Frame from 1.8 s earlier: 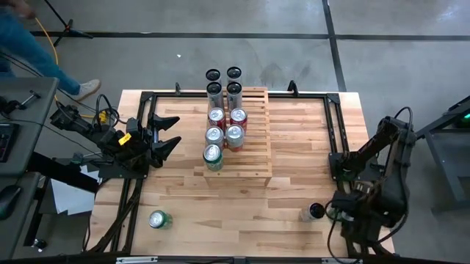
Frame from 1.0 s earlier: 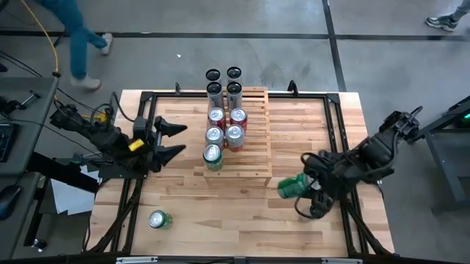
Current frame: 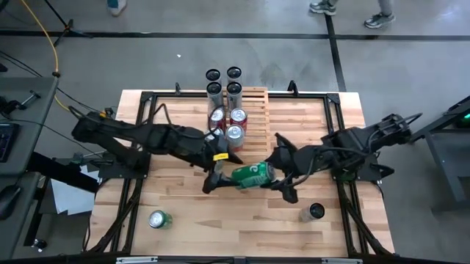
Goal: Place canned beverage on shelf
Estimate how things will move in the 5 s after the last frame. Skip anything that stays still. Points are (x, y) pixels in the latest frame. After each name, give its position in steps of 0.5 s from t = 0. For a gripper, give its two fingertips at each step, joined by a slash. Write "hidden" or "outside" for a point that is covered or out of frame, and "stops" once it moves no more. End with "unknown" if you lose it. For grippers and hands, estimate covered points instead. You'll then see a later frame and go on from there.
green soda can: (253, 175) (247, 172) (241, 169) (235, 161) (231, 129) (238, 119) (244, 122) (252, 120) (250, 132) (236, 154) (237, 163)
robot's left gripper: (242, 163)/(241, 183) (246, 173)/(243, 193) (243, 174)/(240, 189) (235, 158)/(234, 173) (230, 120)/(237, 135) (240, 112)/(250, 126) (244, 114)/(254, 129) (242, 117)/(253, 138) (200, 107)/(208, 130) (187, 116)/(191, 134) (181, 118)/(182, 136)
robot's right gripper: (261, 184)/(260, 167) (250, 181)/(250, 163) (250, 181)/(249, 163) (260, 176)/(261, 155) (252, 153)/(257, 131) (238, 116)/(244, 99) (234, 123)/(239, 106) (240, 121)/(243, 106) (247, 147)/(249, 129) (228, 168)/(232, 151) (232, 170)/(236, 155)

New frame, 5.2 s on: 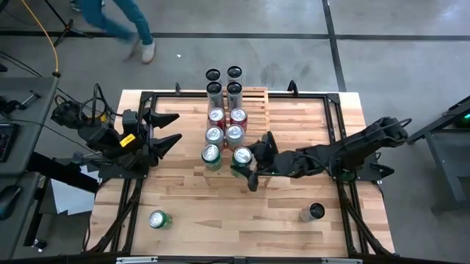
robot's left gripper: (179, 116)/(181, 134) (178, 112)/(181, 130) (177, 111)/(181, 128) (177, 111)/(181, 128) (177, 111)/(181, 128) (178, 113)/(182, 131) (184, 125)/(185, 144) (186, 132)/(187, 152) (191, 142)/(191, 161) (175, 186)/(179, 209) (156, 214)/(160, 237)
robot's right gripper: (231, 165)/(237, 149) (228, 160)/(234, 146) (224, 160)/(230, 143) (222, 161)/(229, 144) (219, 159)/(226, 141) (224, 159)/(229, 138) (264, 151)/(270, 132) (282, 146)/(291, 132) (281, 145)/(290, 131) (284, 150)/(293, 134) (286, 150)/(295, 134)

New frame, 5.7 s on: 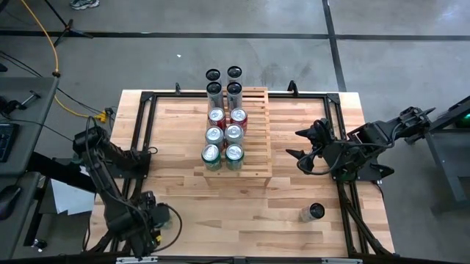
green soda can: (161, 220) (160, 222) (159, 224) (192, 213) (234, 175) (247, 153) (246, 152) (246, 151) (248, 152) (271, 153) (286, 155)
robot's left gripper: (156, 207)/(159, 228) (157, 208)/(161, 227) (155, 215)/(158, 230) (186, 201)/(187, 218) (225, 167)/(231, 181) (236, 148)/(245, 158) (240, 146)/(249, 156) (238, 144)/(247, 155) (238, 144)/(248, 156) (227, 127)/(236, 146) (224, 139)/(230, 160)
robot's right gripper: (286, 150)/(295, 134) (286, 150)/(295, 134) (286, 150)/(294, 134) (272, 171)/(271, 152) (250, 183)/(252, 160) (246, 168)/(253, 146) (242, 160)/(250, 139) (241, 163)/(248, 141) (241, 162)/(248, 143) (263, 157)/(269, 138) (283, 166)/(290, 152)

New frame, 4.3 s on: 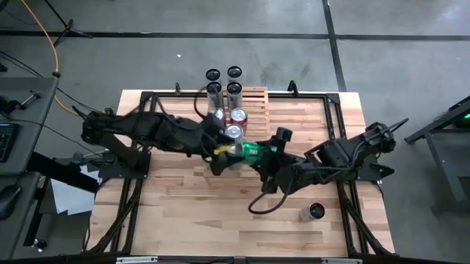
green soda can: (255, 154) (295, 151) (272, 160) (262, 158) (253, 156) stops
robot's left gripper: (234, 140)/(244, 156) (219, 125)/(228, 146) (218, 141)/(211, 159) (211, 133)/(203, 150) stops
robot's right gripper: (250, 162)/(255, 143) (286, 158)/(294, 141) (266, 164)/(272, 150) (255, 162)/(260, 149) (248, 161)/(253, 148) (248, 162)/(253, 149) stops

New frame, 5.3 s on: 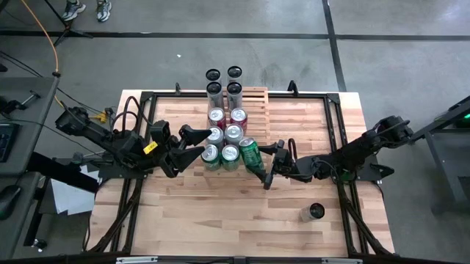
robot's left gripper: (212, 132)/(205, 148) (212, 132)/(205, 148) (212, 132)/(205, 148) (212, 132)/(205, 148) (216, 132)/(213, 146) (237, 143)/(245, 165) (246, 149)/(251, 171) (248, 146)/(253, 163) (248, 132)/(253, 147) (258, 148)/(263, 164) (255, 147)/(259, 163)
robot's right gripper: (247, 166)/(253, 148) (247, 166)/(253, 148) (247, 164)/(253, 150) (255, 164)/(259, 149) (254, 162)/(259, 146) (247, 172)/(252, 153) (245, 177)/(250, 156) (252, 175)/(257, 155) (275, 162)/(284, 143) (284, 154)/(296, 137) (284, 154)/(297, 137)

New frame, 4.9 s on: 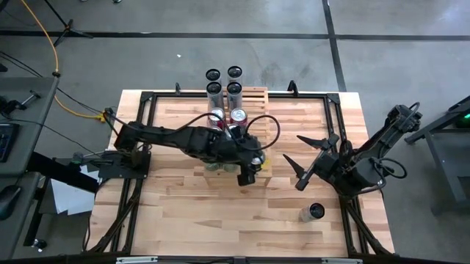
robot's left gripper: (257, 147)/(261, 163) (254, 146)/(259, 161) (254, 144)/(260, 163) (258, 130)/(264, 151) (216, 121)/(225, 142) (196, 128)/(194, 145) (179, 117)/(175, 135) (174, 114)/(168, 133) stops
robot's right gripper: (284, 154)/(297, 137) (284, 154)/(297, 137) (284, 154)/(297, 136) (284, 153)/(297, 137) (288, 148)/(301, 133) (297, 148)/(307, 134) (308, 150)/(317, 136) (283, 169)/(284, 153) (281, 197)/(281, 181) (309, 208)/(318, 195) (309, 213)/(325, 208)

